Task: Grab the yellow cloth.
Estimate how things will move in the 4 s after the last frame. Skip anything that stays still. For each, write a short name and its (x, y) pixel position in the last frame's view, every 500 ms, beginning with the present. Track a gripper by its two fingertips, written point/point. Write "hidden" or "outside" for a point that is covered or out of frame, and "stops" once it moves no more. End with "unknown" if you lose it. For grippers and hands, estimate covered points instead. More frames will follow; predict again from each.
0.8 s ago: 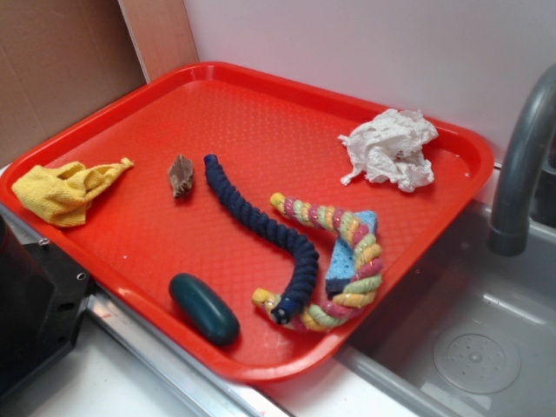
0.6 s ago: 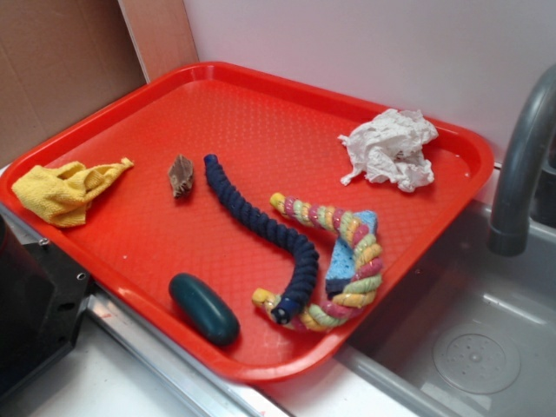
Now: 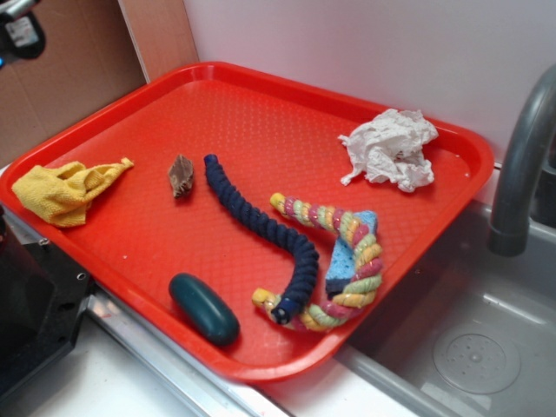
yellow cloth: (63, 191) (63, 191) (63, 191) (63, 191) (61, 191) (57, 192) (54, 193) (59, 116) (64, 39)
robot's right gripper: (14, 66)/(43, 60) (16, 123)/(40, 90) (17, 122)/(40, 89) (46, 143)/(76, 124) (69, 155)/(107, 153) (77, 183)/(121, 190) (59, 198)/(92, 204) (70, 161)/(84, 161) (77, 22)/(92, 19)

